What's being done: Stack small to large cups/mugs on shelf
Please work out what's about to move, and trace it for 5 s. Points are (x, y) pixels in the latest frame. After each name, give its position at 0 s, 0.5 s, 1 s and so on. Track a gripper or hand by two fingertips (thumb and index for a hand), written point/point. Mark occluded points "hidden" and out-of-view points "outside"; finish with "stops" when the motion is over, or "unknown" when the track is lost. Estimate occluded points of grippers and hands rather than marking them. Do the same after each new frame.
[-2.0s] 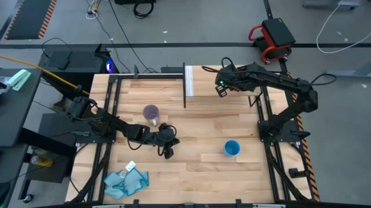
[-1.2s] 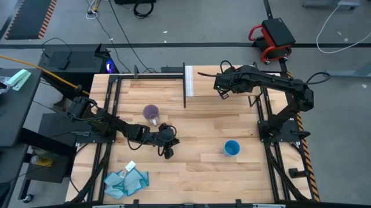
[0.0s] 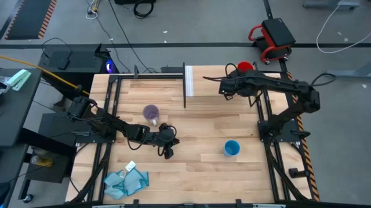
red mug: (244, 71) (244, 71) (244, 71) hidden hidden hidden (244, 71) (244, 71) (241, 71) (237, 69) (234, 68)
robot's right gripper: (240, 85)/(240, 85) (246, 80)/(246, 80) (247, 77)/(247, 77) (238, 76)/(238, 76) (237, 67)/(237, 67) (254, 64)/(254, 64) (257, 63)/(257, 63) (255, 60)/(255, 60) (253, 65)/(253, 65) (250, 71)/(250, 71) (248, 71)/(248, 71)

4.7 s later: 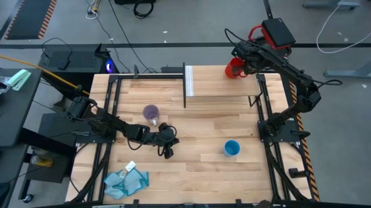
robot's left gripper: (179, 140)/(179, 142) (179, 139)/(179, 141) (179, 137)/(180, 139) (179, 135)/(180, 137) (194, 115)/(194, 117) (202, 69)/(202, 69) (218, 64)/(218, 64) (211, 58)/(211, 58) (209, 63)/(210, 64) (209, 63)/(209, 64) (212, 63)/(213, 64)
robot's right gripper: (248, 71)/(248, 71) (248, 71)/(248, 71) (246, 72)/(246, 72) (247, 70)/(247, 70) (234, 77)/(234, 77) (236, 75)/(236, 74) (237, 67)/(238, 67) (241, 63)/(242, 63) (241, 69)/(242, 68) (238, 73)/(240, 72) (242, 69)/(245, 68)

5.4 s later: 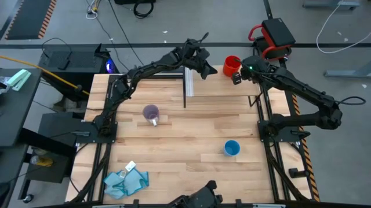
robot's left gripper: (217, 71)/(218, 73) (222, 70)/(222, 72) (222, 66)/(223, 68) (222, 60)/(223, 62) (222, 63)/(223, 65) (224, 67)/(225, 68) (225, 69)/(226, 70) (225, 68)/(226, 70) (221, 63)/(222, 65) (214, 48)/(215, 50) (208, 38)/(208, 38)
robot's right gripper: (241, 69)/(244, 68) (240, 70)/(242, 69) (241, 69)/(243, 68) (241, 69)/(243, 68) (241, 69)/(243, 68) (241, 72)/(244, 71) (241, 75)/(243, 74) (241, 73)/(243, 72) (242, 72)/(244, 71) (242, 72)/(244, 71) (229, 70)/(231, 69)

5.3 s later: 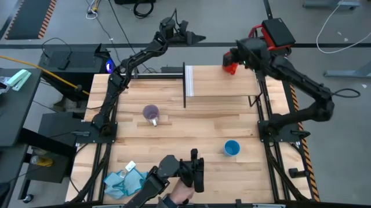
robot's right gripper: (230, 50)/(233, 49) (241, 32)/(244, 32) (242, 37)/(247, 36) (241, 46)/(245, 45) (237, 49)/(241, 48) (240, 54)/(244, 53) (238, 57)/(242, 55) stops

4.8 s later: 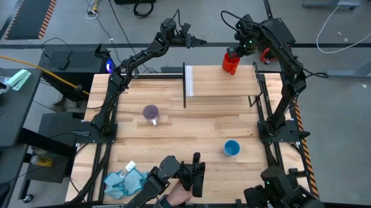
red mug: (231, 62) (231, 62) (231, 62) (230, 62) (231, 66) (234, 70) (239, 74) (243, 78) stops
robot's right gripper: (237, 56)/(241, 55) (236, 56)/(240, 55) (236, 58)/(241, 57) (236, 60)/(240, 58) (237, 60)/(237, 60) (238, 62)/(239, 62) (250, 72)/(250, 72) (251, 74)/(251, 74) (251, 74)/(252, 75) (251, 75)/(253, 75) (254, 73)/(256, 73)

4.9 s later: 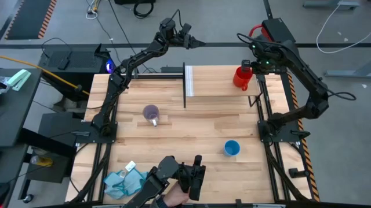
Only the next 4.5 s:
hand on the left: (180, 181)/(190, 188) (182, 189)/(191, 196) (185, 196)/(193, 204) outside outside outside outside outside outside outside
robot's left gripper: (206, 44)/(206, 44) (207, 49)/(206, 49) (212, 50)/(212, 50) (220, 57)/(220, 57) (225, 69)/(225, 69) (205, 97)/(206, 97) (209, 112)/(209, 113) (213, 111)/(214, 112) (212, 111)/(213, 113) (209, 115)/(209, 117)
robot's right gripper: (253, 73)/(255, 73) (252, 81)/(254, 81) (250, 91)/(252, 90) (255, 113)/(256, 112) (252, 118)/(253, 117) (253, 122)/(254, 121) (248, 125)/(249, 123) (247, 125)/(248, 124) (247, 125)/(248, 124) (245, 129)/(246, 128)

